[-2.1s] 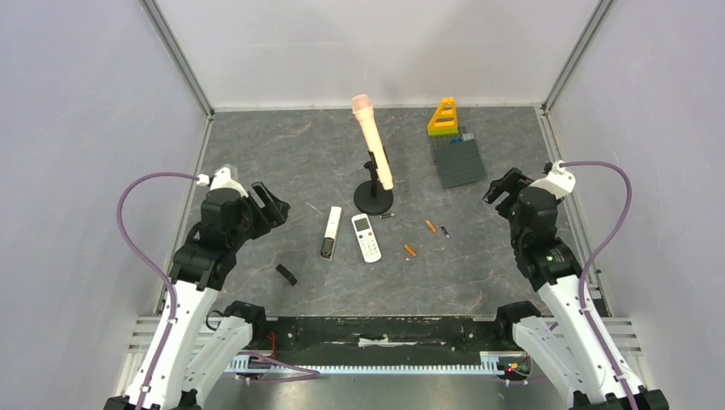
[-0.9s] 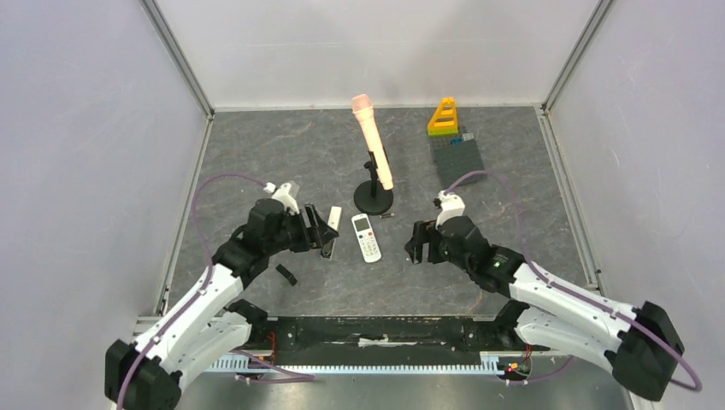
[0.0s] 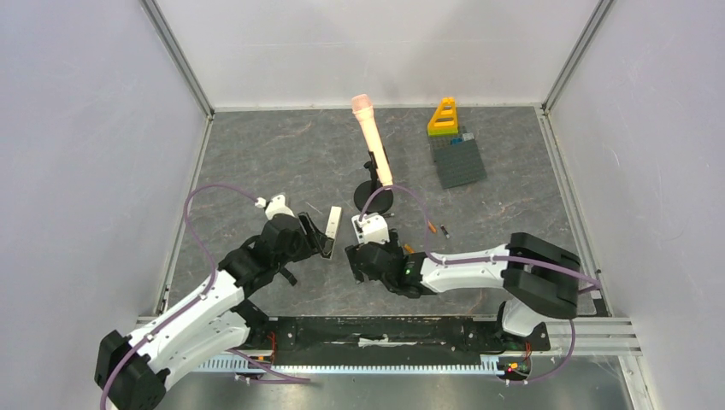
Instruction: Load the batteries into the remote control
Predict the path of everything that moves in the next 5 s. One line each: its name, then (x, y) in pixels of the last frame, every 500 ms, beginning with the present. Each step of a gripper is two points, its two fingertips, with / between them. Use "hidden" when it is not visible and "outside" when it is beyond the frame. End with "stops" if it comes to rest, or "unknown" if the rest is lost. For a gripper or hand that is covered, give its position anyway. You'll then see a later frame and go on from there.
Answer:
white remote control with display: (366, 238) (365, 238) (363, 228) (351, 215) (344, 209) (343, 216) (342, 217) (338, 220) (332, 223) (328, 226) (323, 228)
robot's left gripper: (308, 243)/(325, 237) (304, 245)/(321, 238) (307, 240)/(324, 234) (321, 218)/(334, 220) (338, 206)/(345, 213) (346, 199)/(349, 206) (346, 202)/(348, 203) (331, 207)/(339, 201) (325, 218)/(334, 210) (324, 218)/(333, 209) (315, 207)/(319, 206)
robot's right gripper: (357, 263)/(384, 251) (366, 252)/(381, 246) (365, 245)/(379, 240) (356, 232)/(366, 228) (354, 233)/(357, 230) (353, 239)/(354, 237) (353, 237)/(354, 236) (354, 231)/(373, 220) (335, 243)/(355, 226) (334, 237)/(338, 233) (332, 239)/(334, 237)

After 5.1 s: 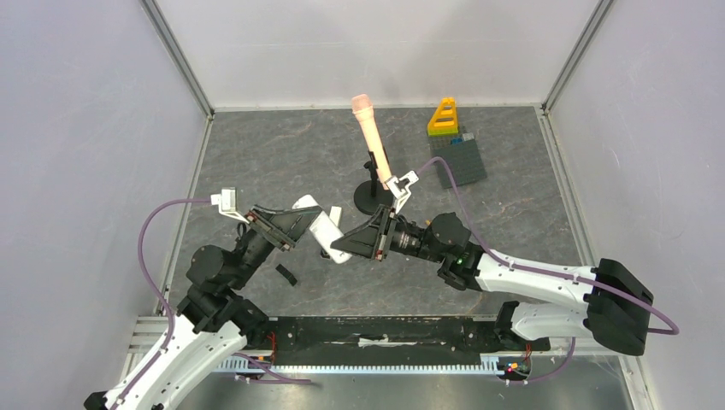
white remote control with display: (322, 229) (324, 229) (327, 230) (328, 231) (332, 235) (343, 246) (349, 263) (351, 272) stops
white battery cover: (335, 248) (337, 248) (339, 248) (340, 249) (345, 254) (358, 263) (365, 277) (367, 285) (367, 286) (368, 289) (371, 281)
robot's left gripper: (317, 205)/(320, 205) (325, 206)/(325, 206) (324, 205)/(326, 204) (326, 206)/(327, 204) (320, 223)/(326, 218) (322, 236)/(333, 237) (329, 253)/(338, 261) (343, 268)/(347, 272) (343, 268)/(347, 272) (345, 270)/(347, 273) (349, 262)/(352, 262)
robot's right gripper: (332, 243)/(333, 241) (334, 246)/(336, 241) (341, 250)/(348, 243) (338, 250)/(339, 251) (344, 250)/(344, 251) (361, 267)/(362, 265) (367, 283)/(368, 281) (369, 290)/(369, 288) (369, 291)/(369, 289) (370, 294)/(370, 291) (374, 271)/(386, 262)

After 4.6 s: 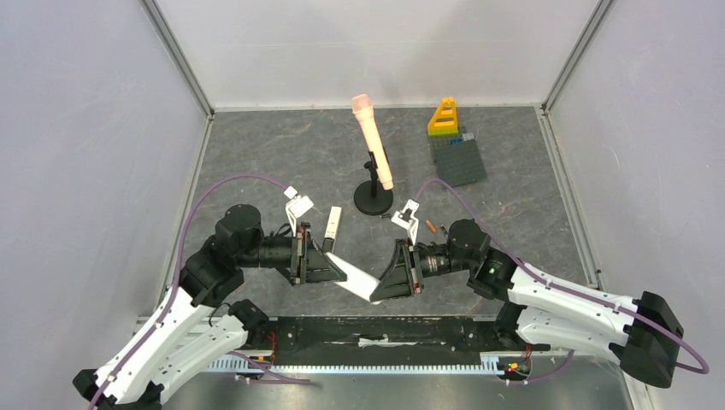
white battery cover: (368, 290) (372, 278) (374, 270) stops
robot's left gripper: (346, 272)/(347, 274) (352, 265)/(354, 265) (354, 262)/(357, 261) (353, 266)/(356, 264) stops
robot's right gripper: (370, 295)/(370, 292) (381, 260)/(394, 253) (391, 267)/(401, 268) (384, 272)/(390, 272) (376, 270)/(382, 271) (374, 273)/(381, 274) (371, 266)/(377, 266) (373, 263)/(380, 263) (372, 264)/(381, 265) (373, 266)/(382, 268) (375, 271)/(382, 272)

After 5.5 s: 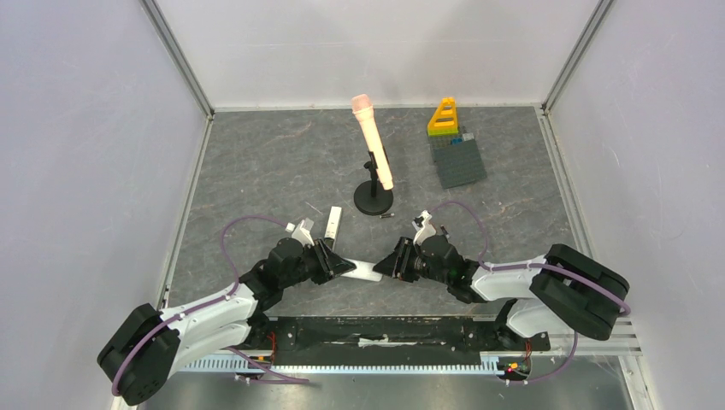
white battery cover: (370, 272) (370, 272) (370, 272) (370, 272) (370, 272) (370, 272) (370, 272) (370, 272) (370, 263) (387, 260) (392, 259)
robot's right gripper: (374, 268)/(381, 269) (375, 268)/(381, 269) (376, 267)/(381, 268) (374, 265)/(379, 266) (375, 265)/(381, 266) (373, 266)/(379, 268) (373, 267)/(377, 269) (374, 266)/(377, 269) (376, 261)/(379, 264) (379, 239)/(387, 241) (381, 251)/(399, 247)

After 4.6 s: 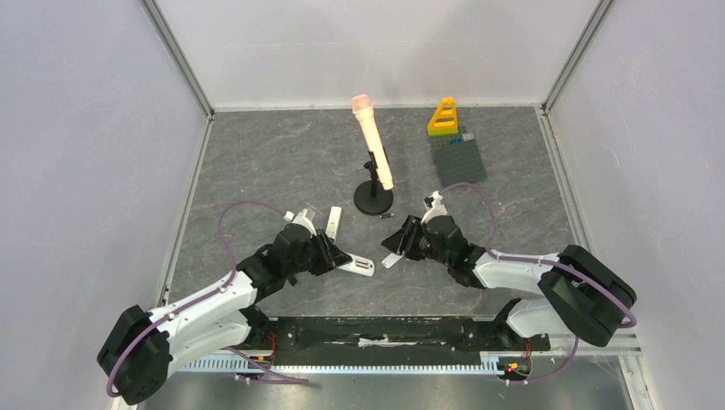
white remote control with display: (350, 263) (355, 270) (376, 275) (385, 281) (384, 274) (380, 261) (371, 260) (360, 261) (349, 262) stops
robot's left gripper: (345, 261)/(349, 259) (350, 266)/(354, 266) (371, 270)/(372, 272) (379, 278)/(380, 281) (381, 260)/(384, 270) (378, 241)/(380, 243) (378, 240)/(381, 242) (370, 245)/(371, 246) (350, 247)/(353, 247) stops
robot's right gripper: (383, 242)/(392, 244) (381, 255)/(400, 246) (385, 285)/(393, 264) (389, 294)/(390, 283) (386, 286)/(387, 282) (382, 270)/(382, 268) (380, 268)/(380, 266) (378, 263)/(385, 257) (409, 245)/(421, 242) (420, 230)/(434, 227) (428, 224)/(439, 221)

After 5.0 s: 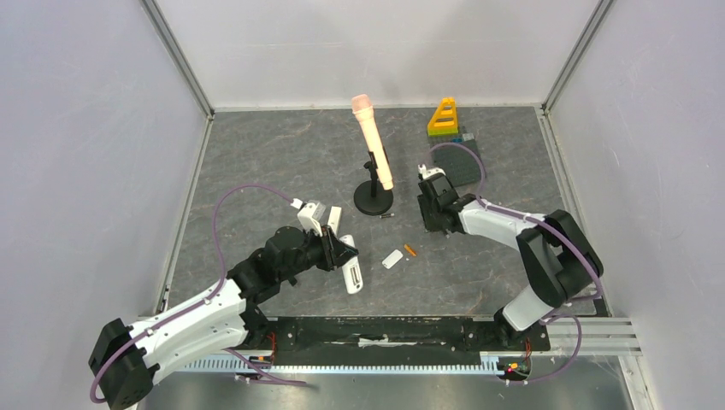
white remote control with display: (351, 264) (351, 264) (352, 262) (352, 262) (352, 261) (352, 252) (347, 242) stops
orange battery: hidden (436, 236) (439, 250) (445, 259) (445, 257) (442, 256) hidden hidden hidden hidden (401, 233)
robot's left gripper: (353, 249)/(356, 249) (353, 248)/(356, 249) (354, 246)/(357, 247) (355, 246)/(358, 246) (354, 246)/(357, 247) (356, 237)/(359, 238) (348, 228)/(351, 228) stops
robot's right gripper: (430, 224)/(439, 222) (435, 231)/(435, 231) (441, 249)/(441, 249) (443, 244)/(456, 252) (449, 240)/(461, 233) (445, 255)/(449, 242) (441, 256)/(443, 244) (440, 257)/(441, 249) (440, 257)/(440, 253) (440, 255)/(440, 254) (400, 233)/(400, 233)

